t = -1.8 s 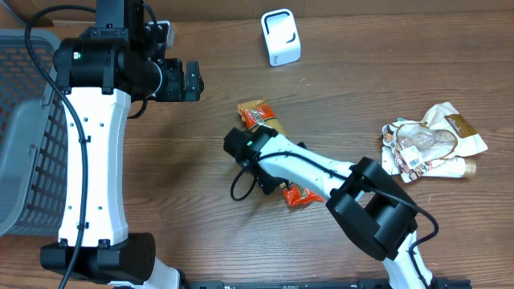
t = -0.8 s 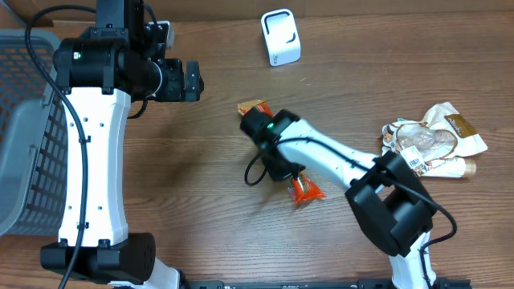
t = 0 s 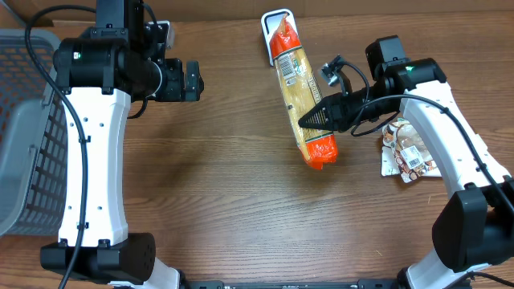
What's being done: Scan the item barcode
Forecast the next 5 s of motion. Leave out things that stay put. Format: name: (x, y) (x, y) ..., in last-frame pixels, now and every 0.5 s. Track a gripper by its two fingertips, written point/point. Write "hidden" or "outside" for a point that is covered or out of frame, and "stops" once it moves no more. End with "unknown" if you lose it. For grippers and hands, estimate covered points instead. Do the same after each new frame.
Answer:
spaghetti packet with orange ends: (301, 93) (310, 58) (314, 24) (312, 26) (310, 27) (308, 29) (310, 38) (399, 82) (458, 119) (447, 153) (447, 153)
robot's right gripper: (302, 125)/(304, 124) (310, 81)/(314, 80) (321, 32)/(325, 31) (318, 35)/(322, 32) (319, 48)/(321, 44) (325, 42)/(327, 39) (323, 65)/(326, 62) (433, 73)/(439, 75) (435, 121)/(436, 126) (420, 127)/(438, 163) (388, 109)/(434, 129)

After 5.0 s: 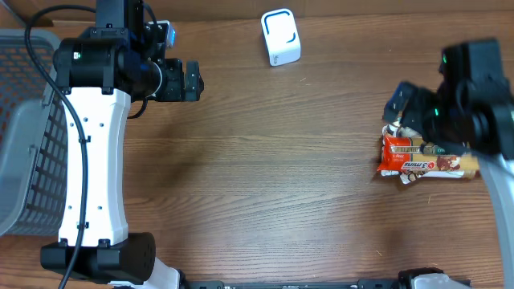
robot's left gripper: (152, 90)/(198, 86) (152, 90)/(198, 86) (152, 90)/(198, 86) (152, 90)/(198, 86) (153, 90)/(198, 86) (153, 90)/(198, 86) (153, 90)/(198, 86) (152, 90)/(198, 86) (140, 126)/(189, 126) (155, 144)/(203, 155) (167, 165)/(210, 177)
robot's right gripper: (388, 109)/(434, 129) (401, 131)/(452, 146) (394, 112)/(442, 122) (388, 149)/(427, 150) (379, 162)/(415, 163) stops

